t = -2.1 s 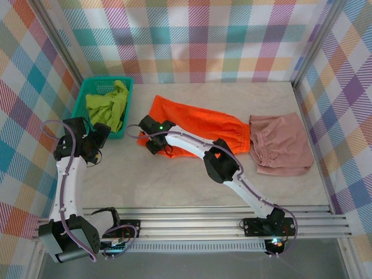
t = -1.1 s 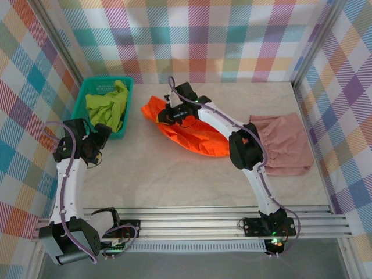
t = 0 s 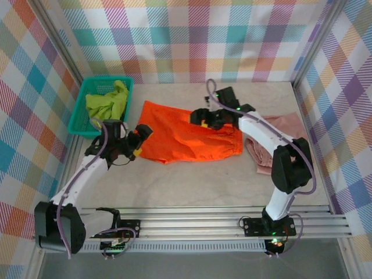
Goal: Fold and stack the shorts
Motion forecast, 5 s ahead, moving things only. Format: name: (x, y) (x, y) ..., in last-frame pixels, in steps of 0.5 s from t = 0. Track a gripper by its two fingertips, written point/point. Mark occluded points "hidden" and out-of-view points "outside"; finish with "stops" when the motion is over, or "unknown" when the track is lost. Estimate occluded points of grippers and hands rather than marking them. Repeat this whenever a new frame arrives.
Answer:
orange shorts: (184, 135) (184, 135) (182, 137) (176, 142) (176, 142) (176, 144) (174, 144) (173, 145) (171, 145) stops
robot's left gripper: (142, 149)/(152, 133) (170, 144)/(182, 131) (168, 157)/(181, 146) (157, 167)/(169, 155) (162, 147)/(176, 135) (156, 165)/(171, 154) (152, 162)/(168, 151) (153, 163)/(168, 152) (152, 165)/(167, 154) stops
robot's right gripper: (190, 121)/(202, 124) (210, 118)/(221, 124) (212, 117)/(222, 124) (211, 116)/(220, 124) (215, 118)/(224, 126) (217, 141)/(227, 149) (227, 134)/(240, 140) (228, 148)/(238, 152) (223, 149)/(232, 153) (220, 147)/(230, 150) (217, 147)/(227, 151)

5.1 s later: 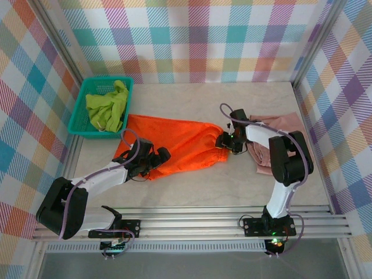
orange shorts: (169, 145) (186, 145) (204, 144) (221, 143) (216, 147) (210, 151) (208, 152) stops
robot's left gripper: (151, 166)/(166, 155) (149, 162)/(164, 151) (145, 156)/(160, 146) (165, 160)/(173, 155) (188, 170)/(188, 170) (189, 173)/(189, 173) (188, 173)/(189, 172) (169, 169)/(183, 160) (182, 131)/(192, 118) (199, 151)/(211, 139) (193, 163)/(205, 154)
robot's right gripper: (217, 147)/(226, 150) (224, 145)/(225, 145) (247, 127)/(248, 127) (259, 112)/(259, 112) (244, 111)/(245, 111) (216, 125)/(217, 125) (198, 140)/(200, 140) (179, 125)/(194, 129) (202, 123)/(213, 136) (204, 104)/(213, 117) (203, 109)/(212, 122)

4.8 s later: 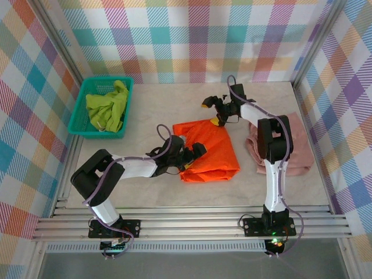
orange shorts: (205, 152) (205, 152) (205, 152) (204, 153) (204, 153) (204, 153) (205, 153) (205, 153) (205, 153) (212, 151) (236, 143)
robot's left gripper: (193, 163)/(205, 152) (192, 163)/(204, 154) (185, 131)/(197, 120) (181, 145)/(194, 134) (179, 138)/(194, 128) (184, 166)/(197, 159) (184, 167)/(195, 160) (184, 166)/(195, 160) (185, 166)/(195, 159) (175, 161)/(190, 152) (172, 156)/(187, 148)
robot's right gripper: (203, 106)/(211, 120) (203, 108)/(211, 122) (213, 111)/(222, 123) (217, 152)/(226, 166) (221, 145)/(234, 154) (224, 136)/(239, 141) (221, 141)/(234, 145) (219, 145)/(230, 148) (213, 146)/(218, 148) (222, 142)/(223, 142) (243, 132)/(243, 132)

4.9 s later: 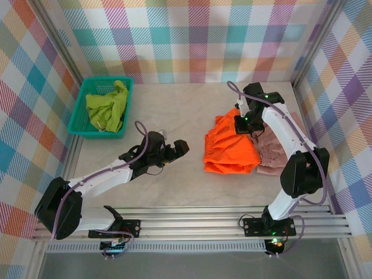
orange shorts: (233, 144) (248, 141) (263, 137) (272, 136) (278, 140) (278, 144) stops
lime green shorts: (108, 108) (108, 108) (108, 108) (108, 108) (108, 108) (108, 108) (108, 108) (108, 108) (118, 103) (127, 99) (138, 99)
robot's left gripper: (172, 156)/(187, 147) (173, 156)/(187, 147) (173, 158)/(188, 149) (175, 159)/(190, 151) (175, 161)/(190, 153) (161, 140)/(177, 131) (128, 126)/(146, 115) (92, 102)/(110, 89) (110, 108)/(117, 104) (98, 67)/(99, 67) (149, 41)/(149, 40)
robot's right gripper: (239, 132)/(239, 132) (257, 127)/(257, 127) (267, 122)/(268, 121) (286, 118)/(287, 118) (294, 123)/(308, 119) (258, 113)/(277, 118) (238, 143)/(248, 156) (242, 131)/(252, 141) (240, 130)/(250, 141) (241, 127)/(250, 136) (243, 123)/(253, 130)

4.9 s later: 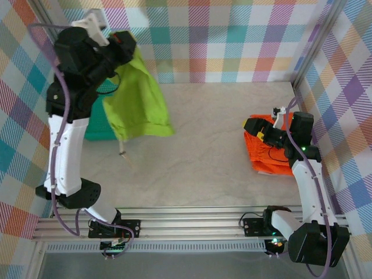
lime green shorts: (135, 96) (153, 112) (171, 128) (181, 139) (180, 141) (180, 140) (184, 135) (193, 131) (199, 131) (200, 131) (200, 125)
robot's left gripper: (131, 35)/(131, 35) (180, 74)/(181, 74) (167, 129)/(168, 129) (167, 158)/(169, 157) (167, 160)/(168, 159) (166, 160)/(168, 160) (151, 149)/(169, 142) (153, 162)/(166, 150) (171, 162)/(180, 155) (177, 153)/(181, 151) (166, 128)/(167, 128)
robot's right gripper: (243, 123)/(253, 130) (238, 126)/(249, 132) (221, 134)/(235, 142) (199, 127)/(213, 136) (197, 122)/(207, 130) (195, 125)/(201, 129) (208, 113)/(208, 113) (226, 113)/(226, 113) (229, 118)/(230, 119) (232, 120)/(233, 120) (240, 114)/(240, 114)

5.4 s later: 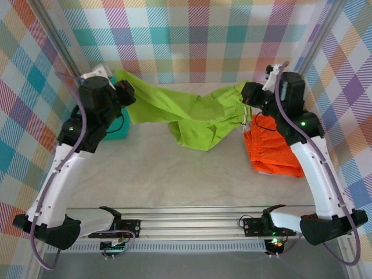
lime green shorts: (189, 110) (151, 108) (176, 123) (196, 139) (196, 139) (196, 138) (196, 138) (194, 135) (189, 131) stops
robot's left gripper: (128, 84)/(128, 84) (81, 40)/(81, 40) (137, 48)/(138, 48) (157, 81)/(168, 75) (132, 123)/(148, 112) (148, 141)/(159, 136) (152, 139)/(156, 137) (146, 112)/(146, 112) (142, 106)/(151, 98) (127, 164)/(139, 150) (131, 166)/(140, 156)
robot's right gripper: (244, 86)/(244, 87) (228, 83)/(228, 83) (242, 101)/(242, 101) (237, 95)/(241, 99) (235, 90)/(244, 101) (228, 106)/(238, 114) (228, 115)/(238, 123) (228, 127)/(239, 135) (229, 130)/(240, 138) (233, 148)/(243, 158) (230, 154)/(241, 163)

